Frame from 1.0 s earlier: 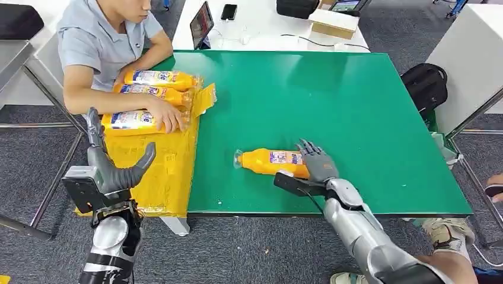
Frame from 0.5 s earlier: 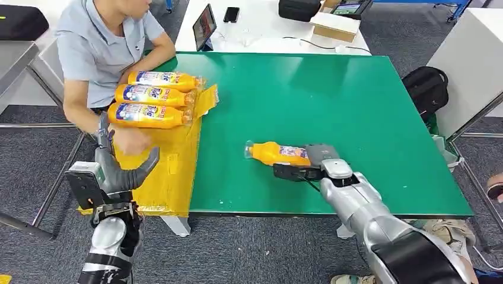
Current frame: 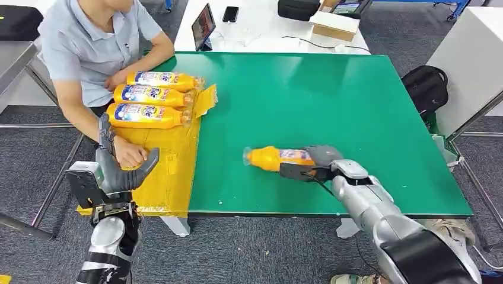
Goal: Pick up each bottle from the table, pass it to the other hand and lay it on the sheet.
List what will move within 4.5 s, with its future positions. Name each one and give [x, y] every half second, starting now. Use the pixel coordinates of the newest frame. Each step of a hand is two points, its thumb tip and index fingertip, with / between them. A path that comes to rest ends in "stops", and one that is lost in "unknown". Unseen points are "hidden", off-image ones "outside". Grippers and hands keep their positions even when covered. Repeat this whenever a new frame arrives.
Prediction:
orange detergent bottle: [284, 159] [282, 138] [279, 116] [230, 141] [199, 157] [177, 163] [168, 162] [159, 147] [149, 128] [158, 143]
left robot hand: [156, 149]/[105, 115] [174, 155]/[129, 116] [193, 161]/[154, 118] [223, 188]/[188, 149] [231, 197]/[196, 154] [221, 190]/[192, 135] [210, 185]/[188, 134] [199, 169]/[179, 132] [168, 147]/[132, 121] [163, 158]/[146, 132]
right robot hand: [300, 169]/[305, 148] [290, 158]/[302, 128] [280, 146]/[299, 107] [231, 172]/[249, 131] [206, 188]/[220, 147] [196, 198]/[199, 151] [191, 204]/[192, 152] [191, 214]/[202, 157] [207, 223]/[215, 169] [212, 227]/[216, 173]
human hand on the left: [146, 151]/[143, 162] [145, 150]/[141, 161] [144, 149]/[140, 160] [145, 150]/[143, 159] [146, 151]/[142, 160] [136, 151]/[131, 161] [117, 151]/[116, 161] [109, 151]/[99, 169] [101, 156]/[90, 173] [104, 159]/[88, 173]
human hand on the right: [114, 77]/[105, 88] [128, 40]/[120, 44] [141, 2]/[135, 0] [145, 3]/[140, 0] [150, 4]/[142, 1] stops

